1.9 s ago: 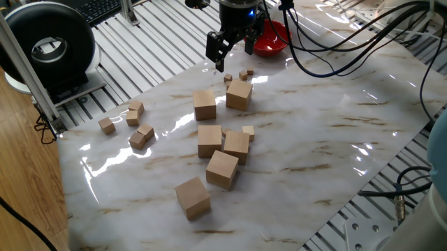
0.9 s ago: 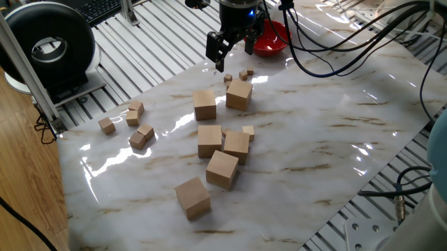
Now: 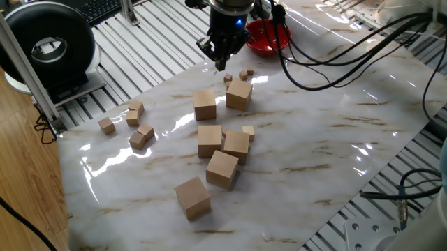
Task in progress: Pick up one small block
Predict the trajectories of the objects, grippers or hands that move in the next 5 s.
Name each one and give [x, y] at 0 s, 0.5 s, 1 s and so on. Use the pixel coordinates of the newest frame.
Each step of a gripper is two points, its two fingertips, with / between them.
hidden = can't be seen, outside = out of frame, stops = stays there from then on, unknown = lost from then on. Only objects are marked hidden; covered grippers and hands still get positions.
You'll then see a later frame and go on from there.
gripper: [220, 70]/[220, 70] [219, 70]/[220, 70] [235, 68]/[236, 68] [239, 73]/[239, 73] [237, 75]/[237, 75] [229, 77]/[229, 76] [210, 86]/[211, 86] [208, 91]/[208, 90] [212, 91]/[213, 91] [224, 84]/[224, 84] [228, 70]/[228, 70]

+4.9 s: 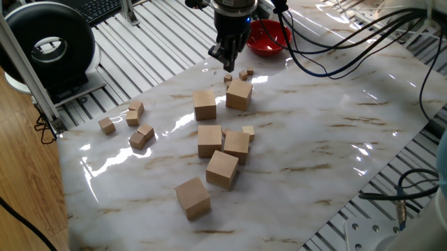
gripper: [228, 73]/[228, 73] [227, 68]/[228, 68] [226, 69]/[226, 68] [223, 70]/[223, 70] [221, 69]/[222, 69] [214, 63]/[215, 63] [202, 65]/[202, 64] [203, 87]/[209, 65] [212, 93]/[212, 71] [209, 100]/[208, 78] [208, 105]/[207, 82]

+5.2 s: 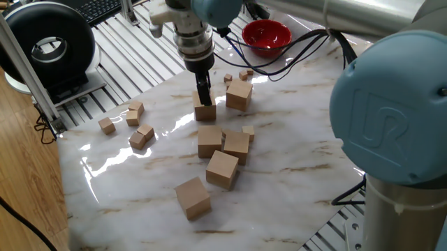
large wooden cube: [205, 105] [205, 105] [205, 105] [205, 105] [205, 105] [205, 105] [205, 105] [204, 103] [210, 95] [214, 56] [209, 58]
gripper: [208, 106]/[207, 83] [208, 107]/[206, 84] [212, 100]/[210, 77] [206, 108]/[206, 86] [203, 111]/[203, 89] [203, 113]/[203, 90] [202, 113]/[202, 90] [201, 108]/[201, 100] [206, 99]/[206, 98] [211, 64]/[211, 64] [207, 58]/[207, 58]

